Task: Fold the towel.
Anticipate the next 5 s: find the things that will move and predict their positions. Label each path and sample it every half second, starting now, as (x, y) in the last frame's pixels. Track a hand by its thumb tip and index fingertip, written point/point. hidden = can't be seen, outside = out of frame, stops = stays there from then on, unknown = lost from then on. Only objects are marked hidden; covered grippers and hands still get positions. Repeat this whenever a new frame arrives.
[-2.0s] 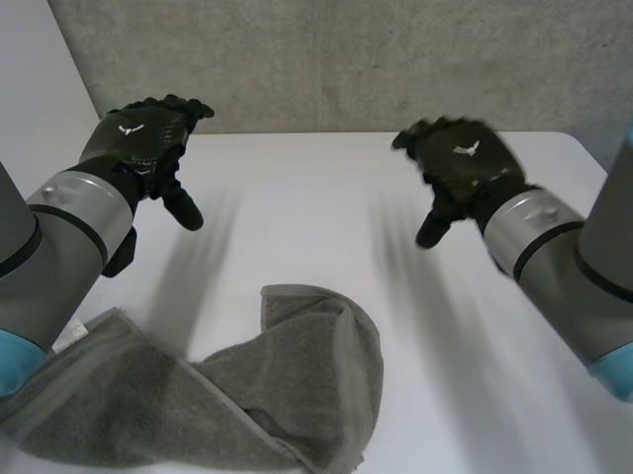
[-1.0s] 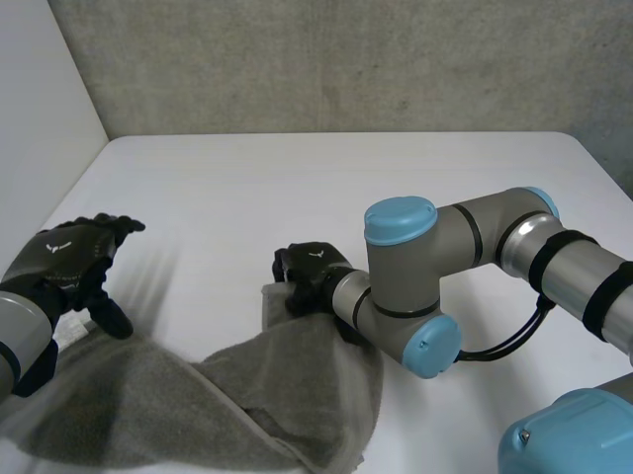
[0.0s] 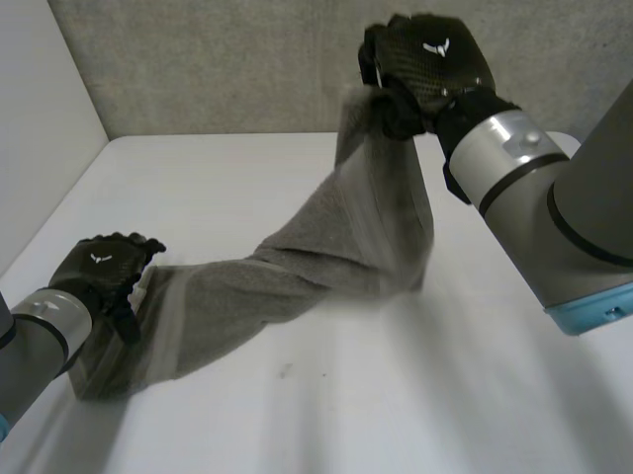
gray towel: (269, 269) (255, 281) (267, 282) (286, 280) (297, 279) (302, 276) (309, 271) (314, 274) (298, 279) (306, 260) (250, 49)
left robot hand: (133, 339)/(162, 248) (168, 309)/(194, 247) (194, 336)/(224, 275) (218, 378)/(252, 310) (215, 359)/(252, 269) (162, 299)/(186, 224) (148, 344)/(167, 299) (149, 324)/(160, 299) (110, 227)/(129, 205) (139, 281)/(156, 265) outside
right robot hand: (390, 117)/(370, 85) (400, 172)/(384, 145) (411, 169)/(396, 141) (421, 150)/(407, 121) (430, 140)/(417, 110) (439, 134)/(426, 103) (447, 118)/(433, 85) (455, 131)/(441, 98) (515, 170)/(497, 142) (516, 225)/(497, 205) outside

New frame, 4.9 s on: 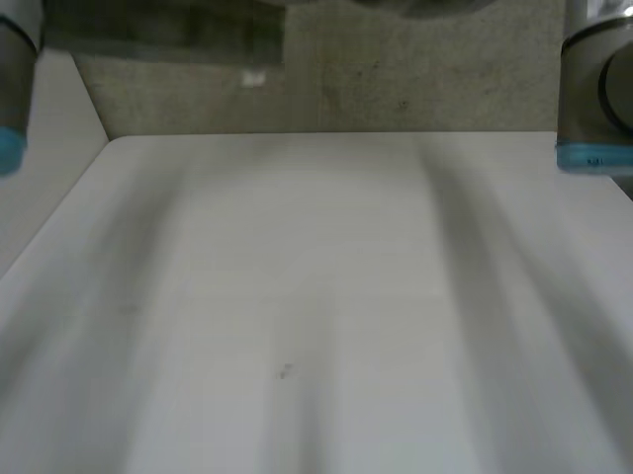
gray towel: (242, 15) (280, 184) (288, 276) (277, 316) (309, 288) (339, 155) (321, 167) (315, 244) (324, 257) stops
left robot hand: outside (161, 334)/(178, 309) (176, 333)/(198, 278) (202, 332)/(232, 226) (237, 280)/(254, 228) (209, 117)/(219, 93) (204, 177)/(216, 157) (209, 307)/(234, 251) (209, 343)/(235, 278) (210, 351)/(230, 302) (197, 321)/(216, 282)
right robot hand: outside (473, 288)/(455, 260) (483, 247)/(465, 216) (500, 178)/(481, 144) (513, 106)/(493, 75) outside (464, 222)/(448, 198) (502, 245)/(489, 222) (528, 267)/(516, 244) (530, 270)/(517, 246) (536, 261)/(520, 236)

